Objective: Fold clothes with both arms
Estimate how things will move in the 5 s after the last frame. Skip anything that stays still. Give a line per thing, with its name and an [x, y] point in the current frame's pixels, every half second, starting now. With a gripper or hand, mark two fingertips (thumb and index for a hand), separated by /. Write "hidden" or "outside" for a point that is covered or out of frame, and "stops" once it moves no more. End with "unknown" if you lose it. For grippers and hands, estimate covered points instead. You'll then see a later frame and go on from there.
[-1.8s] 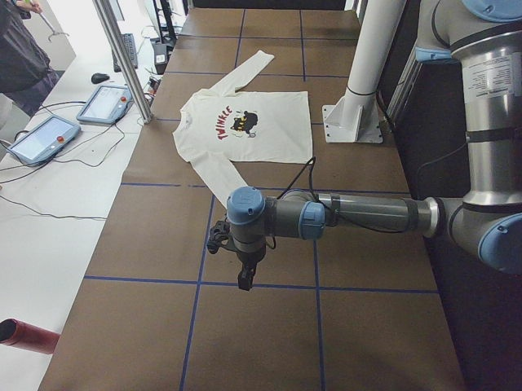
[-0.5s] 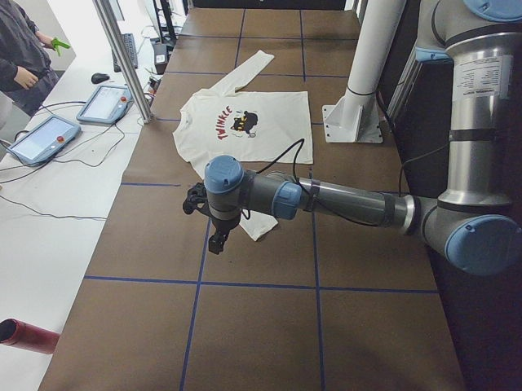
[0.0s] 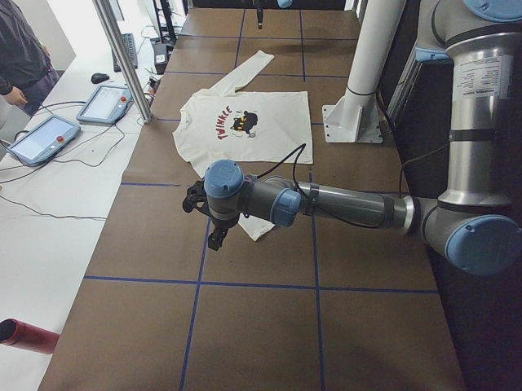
person's left hand: [45, 47]/[48, 53] [43, 45]/[46, 51] [40, 44]/[44, 49] [39, 41]/[42, 47] [37, 38]/[41, 45] [35, 36]/[39, 42] outside outside outside outside outside
person's right hand: [24, 95]/[26, 103] outside outside outside outside outside [66, 34]/[67, 41] [79, 60]/[81, 66] [82, 55]/[87, 59] [84, 46]/[91, 48] [86, 41]/[88, 46]
robot's left gripper: [219, 244]/[233, 219] [219, 244]/[233, 219] [219, 243]/[233, 219] [219, 244]/[233, 219] [219, 245]/[233, 220] [220, 245]/[233, 220] [220, 244]/[234, 219] [217, 242]/[231, 217] [217, 245]/[230, 219] [217, 253]/[230, 228] [217, 259]/[230, 233]
robot's right gripper: [261, 29]/[260, 23] [266, 44]/[264, 38] [268, 55]/[266, 48] [269, 58]/[268, 51] [268, 59]/[267, 54] [266, 56]/[266, 56] [259, 54]/[258, 53] [229, 59]/[229, 59] [204, 73]/[204, 73] [216, 92]/[216, 92] [228, 106]/[228, 106]

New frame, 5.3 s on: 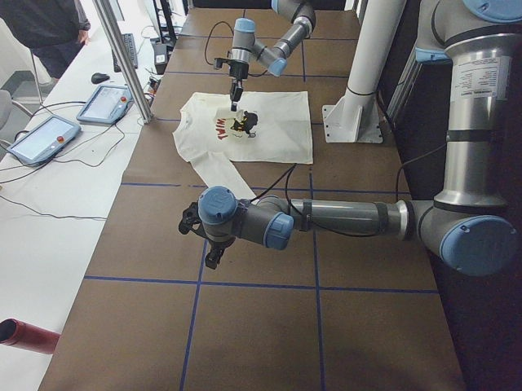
person's right hand: [87, 37]/[86, 44] outside outside outside [93, 15]/[92, 21] [82, 20]/[81, 26] [63, 28]/[64, 34] [45, 36]/[47, 43] [40, 39]/[42, 46] [44, 40]/[45, 46] [47, 40]/[49, 46]
robot's left gripper: [217, 262]/[230, 236] [216, 266]/[229, 240] [209, 257]/[217, 230] [232, 241]/[232, 216] [256, 233]/[251, 212] [262, 238]/[255, 218] [265, 243]/[258, 224] [265, 242]/[259, 227] [263, 237]/[260, 227] [262, 223]/[262, 223] [256, 187]/[256, 187]
robot's right gripper: [235, 115]/[234, 115] [246, 131]/[243, 128] [239, 122]/[239, 115] [226, 85]/[227, 76] [226, 64]/[226, 56] [228, 59]/[228, 51] [228, 58]/[228, 50] [228, 57]/[227, 50] [227, 57]/[227, 49] [227, 56]/[227, 48] [230, 48]/[230, 40]

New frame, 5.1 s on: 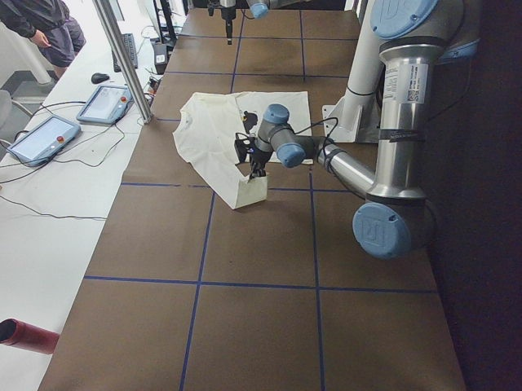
person's left hand: outside outside outside outside [34, 1]/[36, 6] [32, 4]/[35, 9] [30, 6]/[34, 13] [28, 9]/[31, 14] stops
person's right hand: [47, 40]/[49, 46] [43, 39]/[45, 46] [36, 40]/[39, 46] [25, 42]/[26, 48] [14, 43]/[16, 49] [13, 45]/[16, 51] [12, 46]/[16, 52] outside outside outside [2, 54]/[4, 58]
robot's left gripper: [253, 181]/[253, 181] [234, 114]/[234, 114] [227, 76]/[227, 75] [241, 82]/[241, 82] [251, 86]/[248, 78] [251, 90]/[247, 75] [249, 112]/[249, 97] [259, 128]/[263, 114] [261, 133]/[266, 118] stops
robot's right gripper: [230, 46]/[230, 39] [236, 38]/[236, 31] [238, 37]/[238, 30] [237, 37]/[237, 30] [237, 37]/[238, 30] [238, 39]/[239, 32] [252, 53]/[254, 45] [278, 78]/[281, 70] [298, 93]/[299, 84] [302, 97]/[304, 87] [303, 98]/[305, 88]

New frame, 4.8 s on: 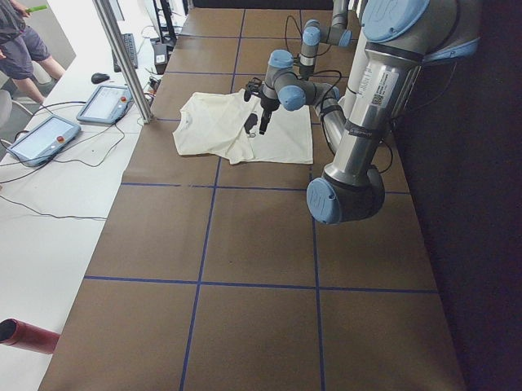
person's left hand: [26, 9]/[29, 15] [25, 10]/[27, 16] [24, 12]/[27, 18] [26, 14]/[29, 20] [28, 16]/[30, 21] [31, 19]/[33, 25] [34, 25]/[36, 30] [37, 30]/[40, 35] [38, 30]/[40, 35] [38, 30]/[41, 35] [35, 21]/[38, 25]
person's right hand: [2, 54]/[4, 58] [2, 53]/[4, 57] [2, 53]/[4, 57] outside outside outside outside [2, 37]/[2, 41] [4, 35]/[5, 40] [6, 33]/[7, 38] [4, 41]/[6, 46]
robot's left gripper: [261, 134]/[266, 119] [261, 133]/[266, 119] [261, 133]/[265, 118] [260, 133]/[265, 118] [264, 136]/[267, 121] [297, 147]/[294, 132] [319, 156]/[313, 142] [319, 162]/[313, 149] [315, 162]/[310, 151] [314, 164]/[309, 154] [312, 162]/[310, 156]

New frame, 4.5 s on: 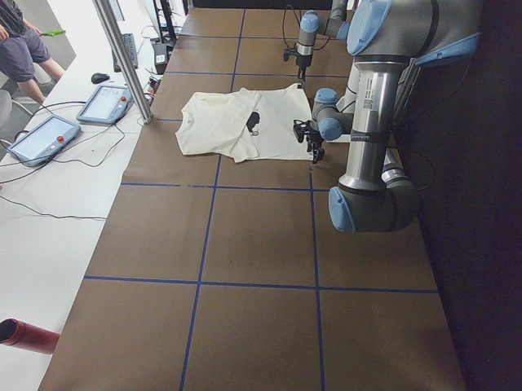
cream long-sleeved shirt: [246, 124] [246, 123] [246, 123] [253, 121] [262, 118] [264, 117] [255, 118] [246, 119] [242, 119] [240, 120] [237, 121]
person's left hand: [38, 30]/[41, 35] [35, 20]/[37, 25] [31, 11]/[34, 15] [27, 9]/[30, 14] [24, 10]/[27, 14] [23, 12]/[25, 17] [22, 15]/[24, 19] stops
person's right hand: [6, 33]/[7, 38] [4, 41]/[6, 46] [3, 49]/[4, 55] stops
robot's left gripper: [314, 164]/[309, 154] [312, 162]/[310, 156] [311, 153]/[310, 153] [312, 141]/[312, 141] [330, 126]/[330, 126] [330, 117]/[330, 117] [298, 111]/[298, 110] [269, 120]/[268, 119] [238, 133]/[238, 132] [221, 146]/[221, 145] [218, 142]/[218, 141]
robot's right gripper: [300, 89]/[300, 88] [300, 89]/[300, 88] [299, 88]/[299, 87] [303, 78]/[303, 78] [318, 70]/[318, 70] [311, 69]/[311, 69] [277, 67]/[277, 67] [247, 67]/[247, 67] [222, 74]/[222, 73] [213, 81]/[214, 81] [213, 83]/[213, 83]

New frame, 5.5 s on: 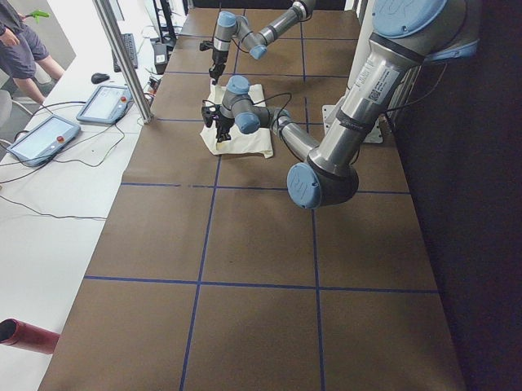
cream long-sleeved shirt: [237, 121] [237, 121] [237, 121] [237, 121] [239, 119] [250, 112] [260, 106] [264, 103] [268, 100] stops
robot's left gripper: [219, 141]/[218, 140] [223, 143]/[219, 128] [238, 125]/[233, 108] [243, 121]/[238, 104] [244, 121]/[239, 104] [247, 119]/[242, 102] [250, 114]/[246, 97] [264, 117]/[259, 100] [279, 129]/[270, 116] [280, 135]/[271, 123] [278, 135]/[271, 126]
robot's right gripper: [215, 85]/[215, 85] [214, 85]/[219, 81] [234, 84]/[239, 79] [252, 89]/[255, 84] [255, 90]/[256, 89] [270, 80]/[270, 79] [306, 72]/[306, 72] [313, 72]/[313, 70] [289, 63]/[290, 61] [284, 62]/[285, 61] [284, 62]/[285, 61]

